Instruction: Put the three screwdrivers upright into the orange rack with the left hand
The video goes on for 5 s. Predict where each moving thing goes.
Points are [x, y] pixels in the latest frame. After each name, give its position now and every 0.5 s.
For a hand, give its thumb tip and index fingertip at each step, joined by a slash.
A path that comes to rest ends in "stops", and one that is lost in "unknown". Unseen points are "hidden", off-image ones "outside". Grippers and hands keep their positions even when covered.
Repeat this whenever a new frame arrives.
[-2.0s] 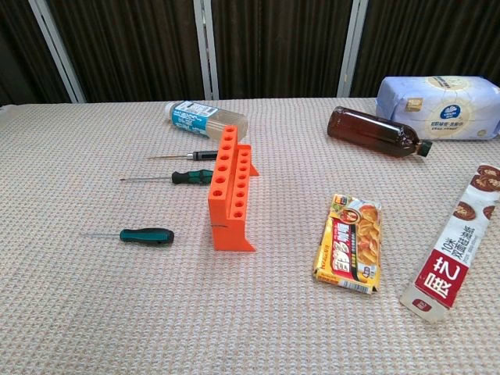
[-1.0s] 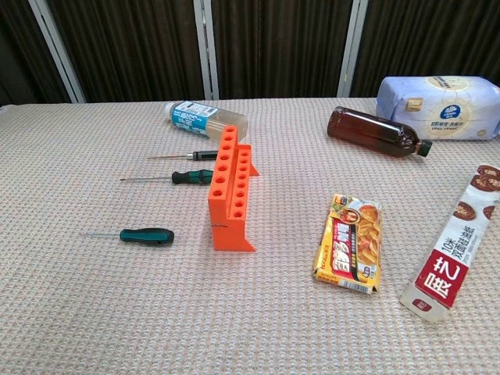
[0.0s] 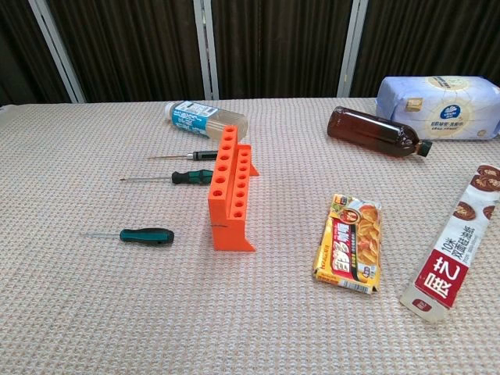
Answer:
teal and black smooth-handled screwdriver: [134, 236] [134, 236] [134, 236] [134, 236] [134, 236] [133, 231] [135, 206] [140, 141] [187, 118] [204, 117] [202, 120]
left robot hand: outside [82, 180]/[112, 154] [116, 219]/[142, 193] [141, 239]/[164, 215] [154, 247]/[171, 229] [158, 243]/[170, 227] [152, 212]/[162, 194] [147, 123]/[155, 104] [187, 78]/[194, 63] [204, 72]/[209, 59] [204, 77]/[210, 64]

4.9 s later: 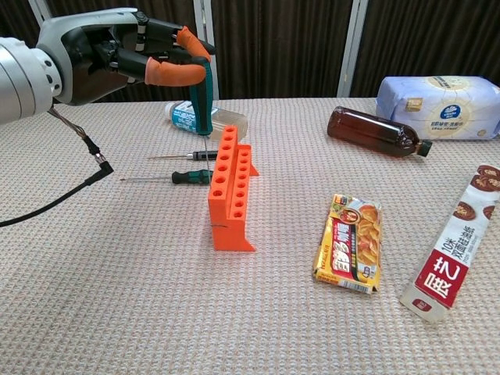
teal and black smooth-handled screwdriver: [203, 118] [198, 127] [208, 138] [213, 154] [216, 170] [216, 180] [218, 182] stops
orange rack: [230, 190] [217, 189] [227, 190] [231, 190] stops
left robot hand: [203, 73]/[209, 61] [209, 90]/[214, 76] [214, 99]/[220, 86] [218, 119]/[223, 104] [222, 139]/[227, 122] [223, 152]/[228, 134] [222, 147]/[227, 93] [178, 115]/[187, 86] [128, 115]/[141, 105] [133, 154]/[149, 130] [167, 179]/[184, 157]

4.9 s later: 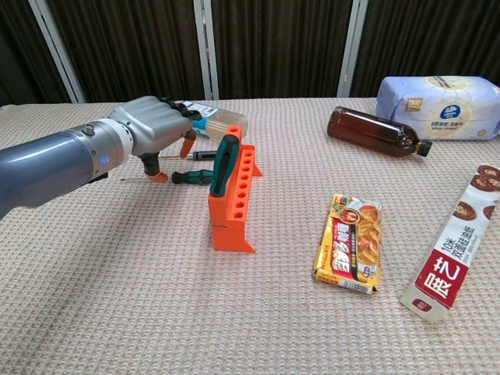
green and black contoured screwdriver: [177, 178] [177, 178] [177, 178] [175, 179] [162, 179] [156, 177] [155, 174] [161, 147] [171, 110] [196, 86] [213, 89]
left robot hand: [166, 179]/[183, 156] [178, 182]/[192, 163] [193, 189]/[204, 169] [202, 187]/[210, 172] [188, 185]/[196, 172] [180, 187]/[190, 176] [180, 180]/[187, 168] [171, 138]/[177, 123] [163, 82]/[165, 64] [182, 43]/[183, 25] [202, 43]/[203, 25]

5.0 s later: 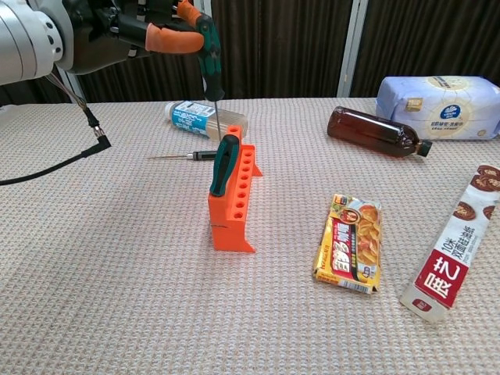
green and black contoured screwdriver: [213, 88] [216, 103] [220, 128] [222, 150] [222, 160] stops
left robot hand: [202, 41]/[202, 23] [205, 61]/[207, 44] [212, 90]/[214, 74] [217, 115]/[218, 99] [216, 126]/[223, 107] [199, 110]/[208, 73] [161, 101]/[175, 75] [158, 127]/[171, 113] [178, 150]/[188, 132] [188, 150]/[200, 138] [194, 154]/[208, 146]

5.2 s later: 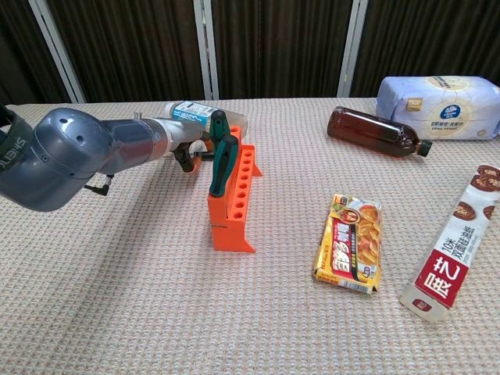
black and silver screwdriver: [194, 156] [191, 163] [184, 173] [184, 173] [184, 173] [181, 175] [181, 176] [181, 176] [181, 172] [176, 151] [163, 107]
left robot hand: [198, 159]/[211, 150] [195, 154]/[207, 150] [193, 157]/[204, 144] [205, 179]/[213, 163] [204, 184]/[210, 169] [200, 186]/[206, 174] [202, 188]/[210, 175] [204, 189]/[213, 177] [203, 181]/[209, 171] [191, 147]/[197, 138] [167, 85]/[170, 73]

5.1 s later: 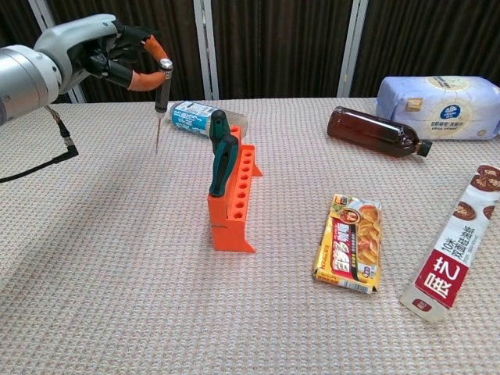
black and silver screwdriver: [162, 102] [202, 62] [222, 67] [226, 71] [230, 83] [227, 101] [229, 115] [231, 125] stops
left robot hand: [163, 77]/[166, 64] [191, 21]/[189, 8] [214, 26]/[212, 15] [221, 32]/[218, 20] [226, 46]/[224, 34] [224, 66]/[223, 55] [227, 84]/[226, 73] [230, 95]/[231, 84] [230, 96]/[231, 85] [227, 95]/[227, 85] [225, 95]/[224, 84]

